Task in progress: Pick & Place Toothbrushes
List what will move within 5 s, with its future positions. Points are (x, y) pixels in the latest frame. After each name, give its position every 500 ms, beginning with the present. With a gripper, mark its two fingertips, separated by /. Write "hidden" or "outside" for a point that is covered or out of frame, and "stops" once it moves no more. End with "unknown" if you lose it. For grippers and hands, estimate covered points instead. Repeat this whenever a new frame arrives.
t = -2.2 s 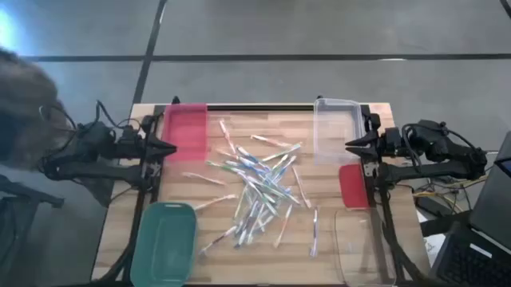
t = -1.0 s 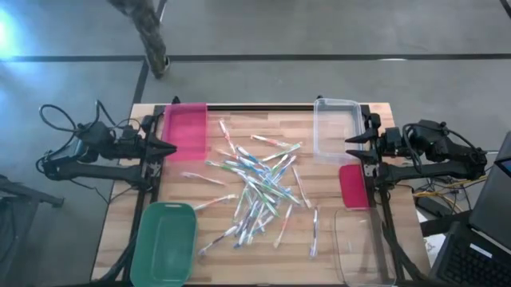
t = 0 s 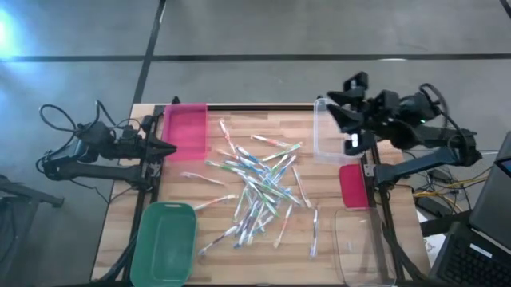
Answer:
robot's left gripper: (189, 151)/(188, 154) (189, 151)/(188, 154) (189, 151)/(188, 154) (191, 147)/(191, 149) (204, 146)/(204, 148) (214, 150)/(213, 153) (207, 153)/(207, 155) (203, 156)/(203, 158) stops
robot's right gripper: (324, 102)/(324, 93) (262, 129)/(263, 124) (287, 163)/(288, 162) (301, 175)/(301, 174) (308, 182)/(308, 182) (317, 187)/(317, 187) (310, 190)/(310, 190) (303, 178)/(305, 176) (301, 178)/(307, 173) (289, 178)/(295, 172) (320, 179)/(325, 173)

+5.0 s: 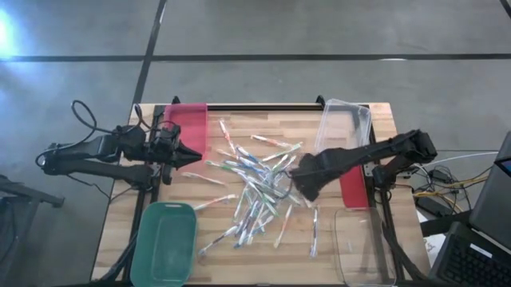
robot's right gripper: (320, 179)/(325, 173) (339, 172)/(341, 169) (351, 161)/(353, 158) (359, 155)/(363, 152) (355, 161)/(357, 159) (327, 157)/(329, 155) (292, 126)/(296, 122) (266, 95)/(268, 92) (270, 80)/(274, 74) (277, 108)/(280, 101) (281, 151)/(281, 147)

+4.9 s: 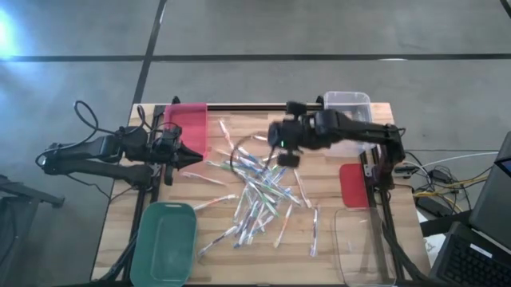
robot's right gripper: (281, 140)/(281, 135) (290, 181)/(287, 178) (289, 201)/(285, 196) (283, 217)/(279, 211) (284, 222)/(281, 217) (295, 222)/(292, 217) (303, 214)/(300, 207) (291, 201)/(293, 196) stops

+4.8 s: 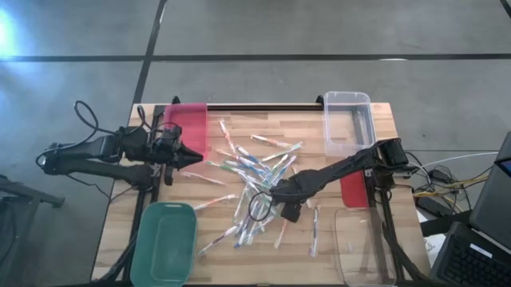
blue wrapped toothbrush: (279, 191) (279, 187) (279, 183) (283, 164) (300, 126) (320, 104) (338, 94) (341, 111) (342, 122) (343, 127) (343, 128)
robot's right gripper: (292, 203)/(295, 196) (293, 200)/(294, 198) (297, 193)/(297, 192) (300, 169)/(301, 168) (309, 135)/(310, 134) (335, 109)/(336, 109) (350, 103)/(351, 103) (356, 116)/(357, 115) (359, 129)/(360, 128) stops

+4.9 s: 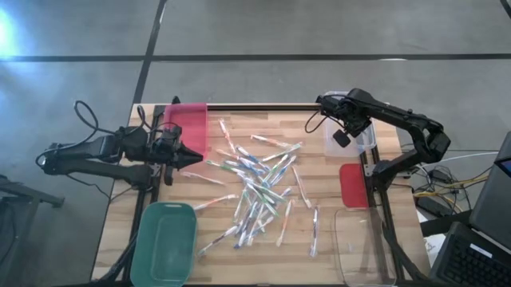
robot's right gripper: (359, 131)/(362, 129) (357, 132)/(362, 128) (350, 126)/(357, 121) (325, 111)/(329, 109) (285, 82)/(286, 81) (279, 90)/(279, 90) (275, 104)/(275, 104) (269, 127)/(269, 127) (272, 149)/(272, 149) (266, 173)/(266, 173) (266, 186)/(266, 186)

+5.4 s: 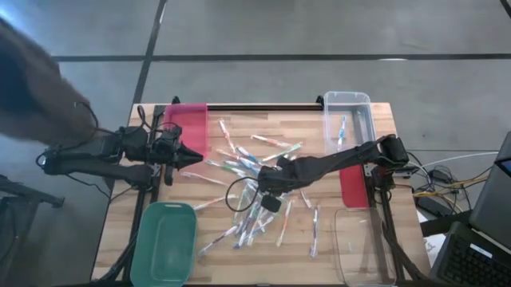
green wrapped toothbrush: (266, 191) (266, 191) (266, 191) (266, 190) (265, 189) (260, 183) (255, 182) (250, 186) (244, 190) (260, 194) (269, 196)
robot's right gripper: (268, 187)/(268, 186) (263, 191)/(266, 185) (266, 193)/(269, 186) (270, 195)/(271, 191) (264, 195)/(265, 194) (263, 187)/(264, 186) (285, 189)/(286, 189) (281, 217)/(281, 216) (244, 190)/(244, 189) (271, 200)/(272, 199) (281, 202)/(281, 201)

